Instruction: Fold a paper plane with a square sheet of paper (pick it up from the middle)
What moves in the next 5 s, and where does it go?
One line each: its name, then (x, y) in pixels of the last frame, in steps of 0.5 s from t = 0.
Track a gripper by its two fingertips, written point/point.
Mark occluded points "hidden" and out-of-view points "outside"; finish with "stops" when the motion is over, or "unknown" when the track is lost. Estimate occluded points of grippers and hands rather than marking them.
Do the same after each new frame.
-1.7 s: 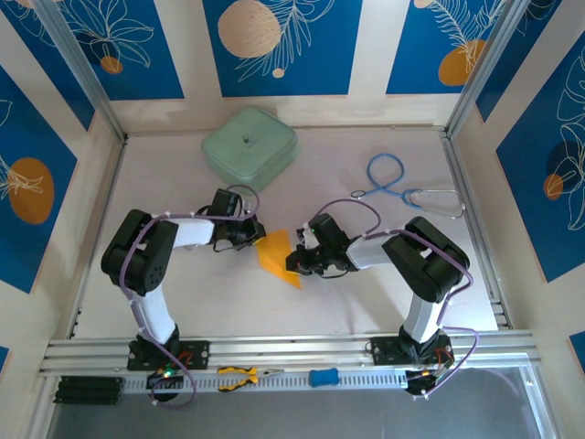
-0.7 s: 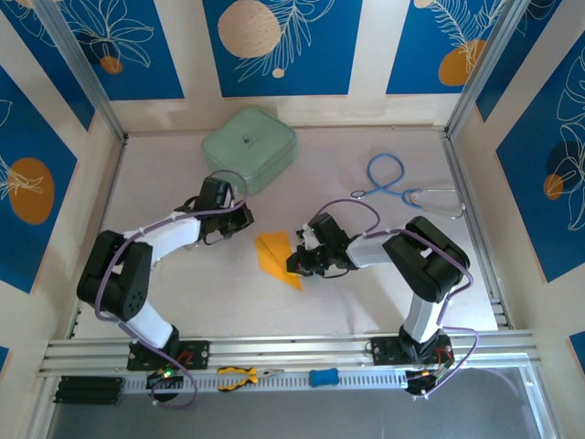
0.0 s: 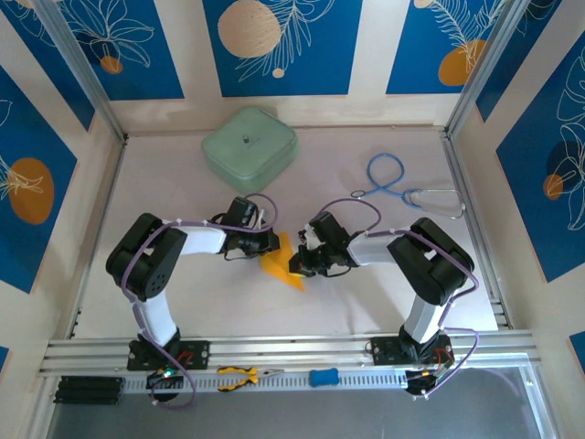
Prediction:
robot's right gripper: (289, 272)/(289, 272) (282, 265)/(282, 265) (287, 269)/(288, 269) (288, 275)/(289, 275) (300, 287)/(301, 287) (310, 295)/(311, 296) (290, 272)/(291, 272) (308, 294)/(310, 295) (303, 284)/(311, 288) stops

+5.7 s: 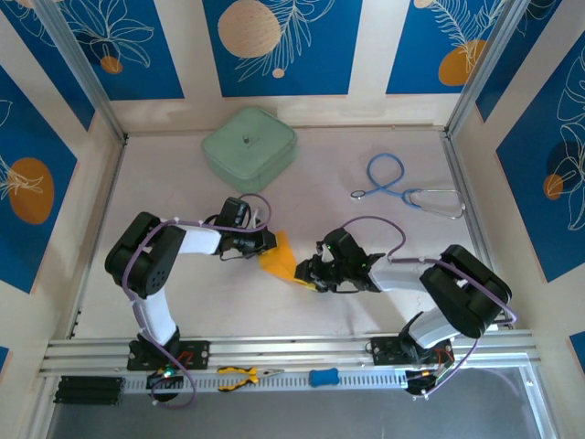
orange folded paper: (279, 258) (280, 257) (283, 255) (301, 242) (323, 229) (321, 241) (313, 248) (313, 250) (310, 252) (302, 259) (304, 260)
robot's left gripper: (276, 246)/(277, 246) (276, 246)/(277, 245) (274, 246)/(276, 245) (264, 233)/(274, 230) (239, 229)/(253, 227) (201, 234)/(223, 227) (207, 236)/(227, 229) (238, 237)/(248, 233) (250, 242)/(257, 239) (262, 245)/(267, 243) (290, 248)/(293, 247)
robot's right gripper: (295, 276)/(303, 281) (295, 276)/(301, 280) (298, 274)/(300, 275) (314, 257)/(315, 257) (340, 250)/(343, 249) (327, 264)/(329, 262) (304, 263)/(322, 257) (319, 259)/(322, 260) (309, 270)/(310, 271) (295, 272)/(298, 275) (323, 254)/(328, 259)

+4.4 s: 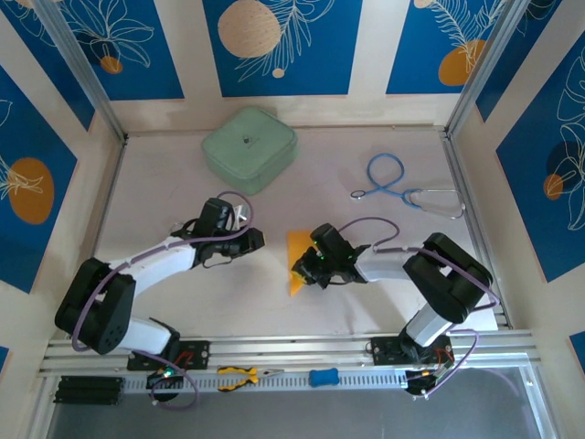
robot's left gripper: (259, 245)/(265, 242) (285, 246)/(288, 245) (296, 252)/(298, 251) stops
robot's right gripper: (295, 271)/(298, 274) (318, 255)/(323, 259) (324, 256)/(331, 261) (328, 258)/(334, 265) (321, 258)/(328, 264) (322, 259)/(328, 265) (318, 254)/(324, 260) (319, 248)/(325, 253) (316, 247)/(321, 251) (316, 246)/(320, 250) (314, 246)/(317, 248)

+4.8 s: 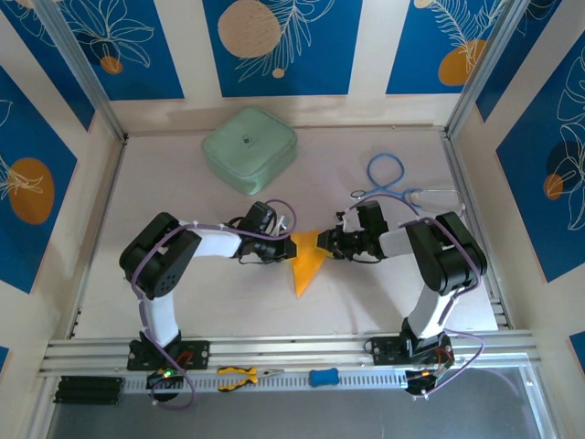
robot's left gripper: (296, 256)/(297, 255) (293, 255)/(297, 254) (286, 248)/(294, 249) (294, 270)/(304, 278) (294, 274)/(300, 280) (295, 274)/(298, 278) stops
robot's right gripper: (314, 245)/(318, 248) (315, 247)/(316, 248) (320, 251)/(320, 252) (323, 251)/(323, 251) (322, 251)/(323, 252) (323, 251)/(323, 251) (324, 251)/(326, 254) (344, 239)/(351, 249) (348, 251)/(356, 259) (338, 253)/(346, 258) (317, 255)/(323, 257)

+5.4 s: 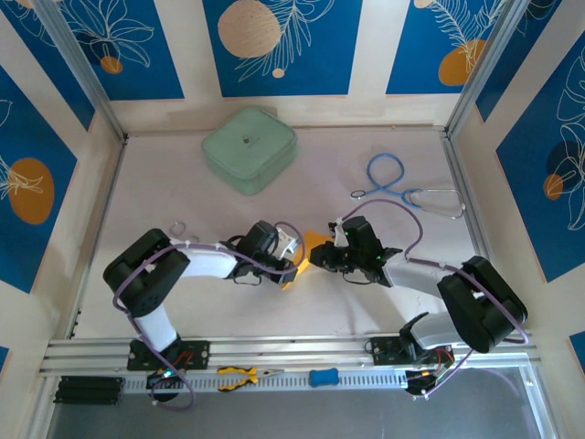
robot's right gripper: (309, 257)/(312, 258) (309, 255)/(311, 256) (314, 254)/(316, 255) (312, 257)/(314, 258) (306, 258)/(308, 259) (305, 254)/(307, 254) (301, 254)/(302, 254) (304, 251)/(305, 252) (302, 252)/(303, 253) (300, 251)/(300, 251) (297, 251)/(298, 251)

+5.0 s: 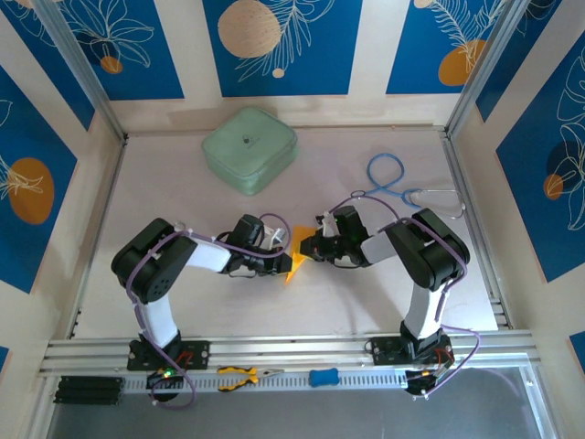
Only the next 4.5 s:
robot's left gripper: (294, 269)/(294, 269) (289, 269)/(293, 268) (292, 263)/(295, 263) (294, 263)/(294, 263) (297, 265)/(298, 265) (299, 270)/(299, 270) (298, 269)/(298, 269) (297, 269)/(297, 269) (292, 274)/(294, 274) (292, 280)/(292, 280)
robot's right gripper: (297, 251)/(298, 251) (296, 251)/(297, 252) (296, 251)/(297, 251) (306, 248)/(307, 249) (320, 250)/(322, 251) (321, 252)/(322, 253) (308, 257)/(309, 257) (303, 258)/(304, 258) stops

